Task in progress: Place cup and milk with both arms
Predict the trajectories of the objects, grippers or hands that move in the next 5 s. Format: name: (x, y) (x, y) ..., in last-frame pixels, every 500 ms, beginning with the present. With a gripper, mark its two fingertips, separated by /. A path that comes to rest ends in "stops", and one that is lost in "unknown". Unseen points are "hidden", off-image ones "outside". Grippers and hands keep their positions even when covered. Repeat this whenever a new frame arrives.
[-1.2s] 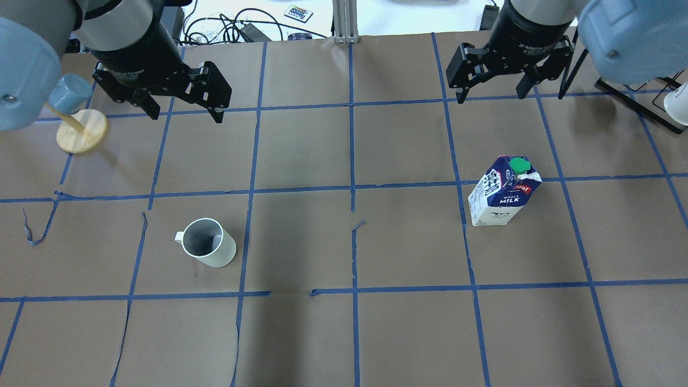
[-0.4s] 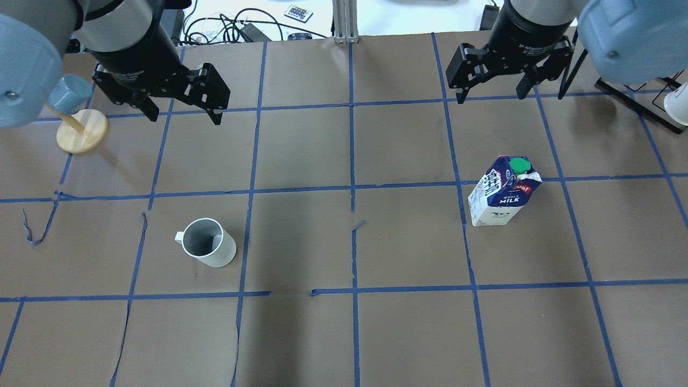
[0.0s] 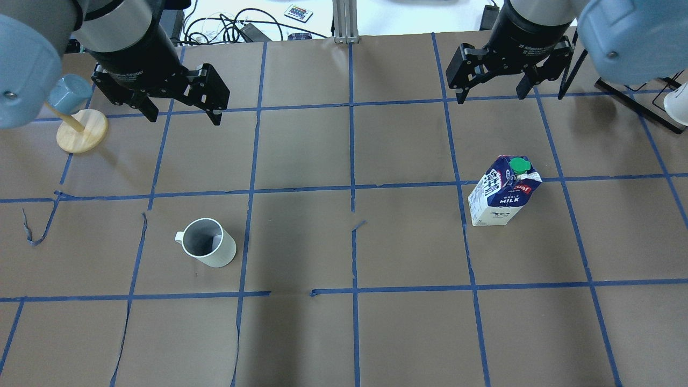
white mug: (208, 242) (208, 242) (208, 242) (208, 242) (208, 242) (207, 243) (207, 245) (211, 247) (223, 236) (298, 227) (334, 230)
blue and white milk carton: (502, 191) (502, 191) (502, 191) (502, 191) (502, 191) (502, 191) (502, 191) (502, 191) (503, 189) (501, 173) (497, 168)
robot's left gripper: (158, 118)/(216, 120) (158, 118)/(217, 120) (158, 120)/(217, 122) (161, 126)/(219, 128) (185, 189)/(233, 191) (200, 241)/(242, 243) (214, 253)/(239, 254) (226, 244)/(229, 244) (238, 229)/(240, 228) (311, 212)/(313, 211) (364, 226)/(366, 224)
robot's right gripper: (461, 99)/(517, 95) (462, 101)/(517, 98) (462, 101)/(517, 98) (464, 107)/(519, 103) (471, 131)/(523, 127) (484, 167)/(530, 161) (486, 180)/(530, 174) (490, 181)/(529, 176) (502, 178)/(518, 177) (502, 157)/(517, 157) (498, 151)/(513, 151)

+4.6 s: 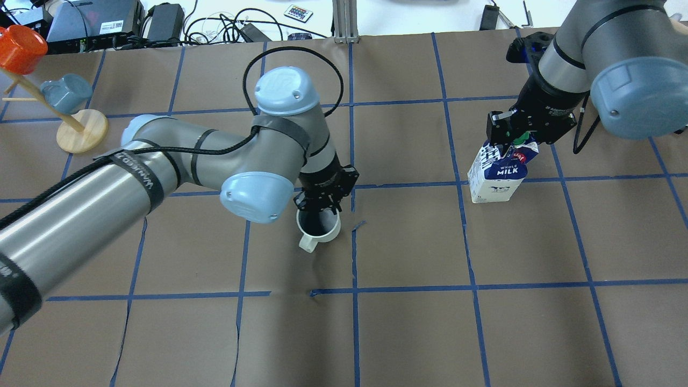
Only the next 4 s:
white mug: (319, 224) (340, 232) (349, 236) stops
blue and white milk carton: (500, 168) (496, 168) (472, 179) (431, 200) (408, 209) (391, 215) (391, 219) stops
robot's left gripper: (334, 210)/(336, 209) (365, 228)/(367, 227) (337, 205)/(363, 192) (267, 166)/(314, 157) (201, 150)/(254, 150) (184, 154)/(240, 156) (181, 157)/(238, 159) (166, 138)/(224, 138) (154, 110)/(213, 109)
robot's right gripper: (501, 153)/(515, 153) (497, 151)/(512, 151) (480, 158)/(494, 158) (428, 183)/(443, 183) (392, 208)/(406, 208) (384, 207)/(398, 207) (384, 210)/(398, 210) (383, 215)/(398, 216) (370, 198)/(410, 198)

